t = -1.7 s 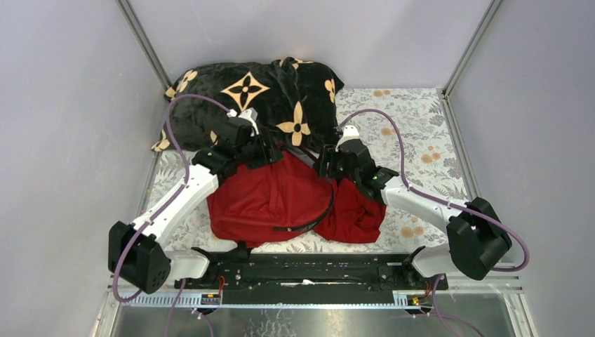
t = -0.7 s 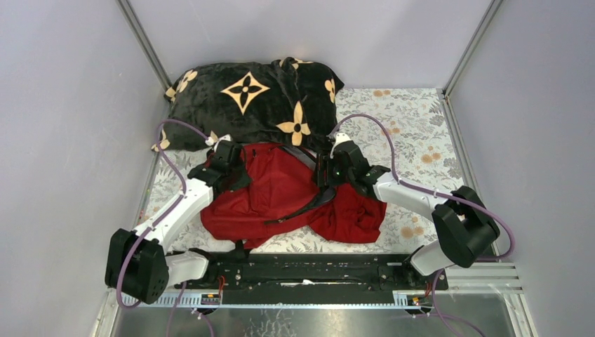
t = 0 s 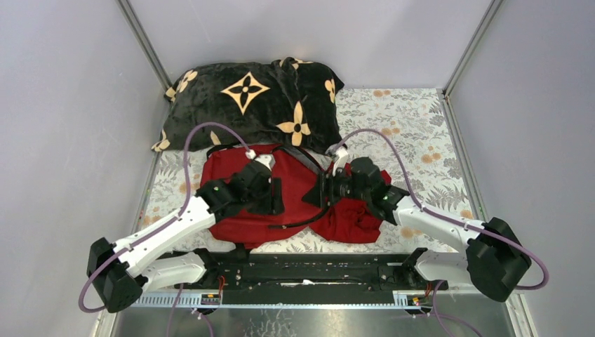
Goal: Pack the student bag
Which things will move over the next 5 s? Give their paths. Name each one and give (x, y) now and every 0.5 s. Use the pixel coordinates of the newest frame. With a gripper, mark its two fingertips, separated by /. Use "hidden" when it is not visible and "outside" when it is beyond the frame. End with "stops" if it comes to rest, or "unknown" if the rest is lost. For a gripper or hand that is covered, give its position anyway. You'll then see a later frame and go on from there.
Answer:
left gripper: (281, 212)/(280, 181) (263, 213)/(269, 196) (242, 211)/(253, 202) (222, 204)/(233, 194) (231, 216)/(244, 206) (237, 227)/(252, 218) (239, 229)/(254, 221) (260, 219)/(260, 192) (277, 223)/(283, 190) (298, 232)/(302, 212) (301, 233)/(305, 222)
right gripper: (303, 199)/(321, 179) (300, 228)/(299, 211) (283, 246)/(276, 234) (253, 249)/(253, 241) (258, 248)/(259, 240) (272, 245)/(273, 237) (277, 244)/(277, 236) (293, 241)/(294, 233) (305, 232)/(301, 224) (312, 229)/(311, 221) (314, 229)/(316, 221)

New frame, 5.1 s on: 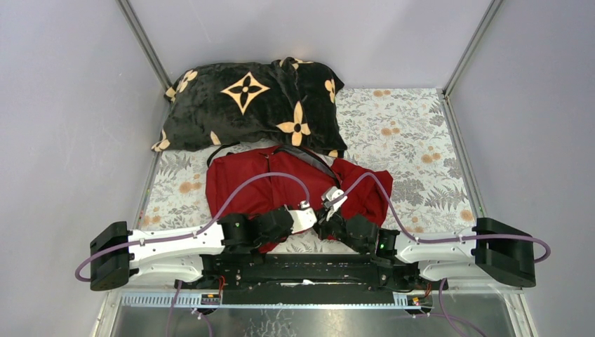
left gripper: (299, 233)/(305, 223) (286, 233)/(291, 224) (275, 232)/(281, 223) (315, 226)/(298, 186) (303, 234)/(304, 215) (302, 242)/(307, 232) (304, 242)/(308, 231) (291, 205)/(300, 184) (306, 184)/(308, 156) (309, 198)/(320, 183) (309, 185)/(318, 172)
right gripper: (314, 229)/(316, 221) (324, 209)/(324, 202) (340, 191)/(342, 185) (335, 187)/(338, 182) (331, 178)/(334, 171) (323, 171)/(326, 165) (316, 166)/(318, 159) (323, 157)/(326, 152) (317, 156)/(320, 151) (312, 157)/(315, 152) (312, 158)/(314, 153)

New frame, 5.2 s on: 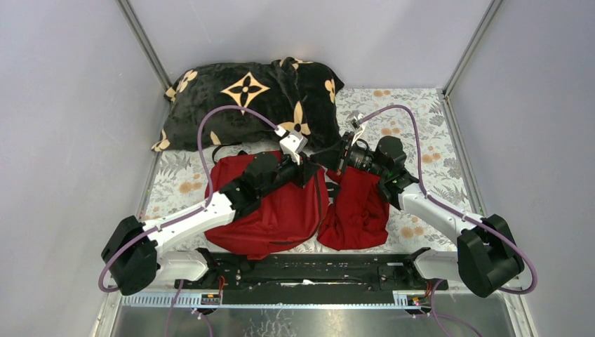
red backpack: (267, 204) (267, 204) (268, 203) (271, 201) (275, 202) (280, 203) (289, 204) (297, 205) stops
red cloth: (354, 209) (354, 209) (354, 209) (354, 209) (355, 210) (358, 213) (366, 216) (374, 219) stops
left gripper: (309, 180)/(317, 168) (309, 177)/(316, 166) (311, 171)/(317, 159) (313, 163)/(318, 155) (303, 160)/(307, 153) (287, 160)/(291, 154) (276, 164)/(282, 157) (282, 163)/(290, 155) (300, 164)/(308, 157) (305, 170)/(314, 163) (306, 165)/(313, 159)
right gripper: (311, 159)/(314, 154) (313, 160)/(318, 148) (317, 179)/(330, 164) (322, 184)/(331, 172) (334, 184)/(338, 177) (340, 190)/(344, 184) (348, 193)/(352, 187) (356, 195)/(360, 188) stops

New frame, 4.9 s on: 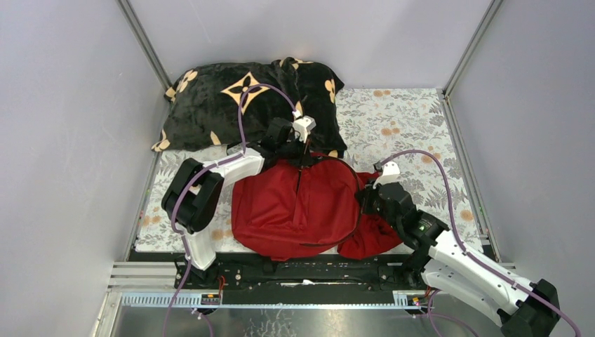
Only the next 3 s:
left gripper: (306, 165)/(313, 159) (303, 164)/(310, 159) (301, 163)/(307, 158) (296, 163)/(304, 158) (273, 160)/(271, 150) (246, 153)/(233, 137) (223, 148)/(201, 126)
right gripper: (356, 197)/(360, 191) (342, 179)/(343, 170) (332, 164)/(332, 153) (345, 164)/(345, 154) (357, 168)/(361, 155) (368, 168)/(375, 151) (377, 168)/(386, 148)

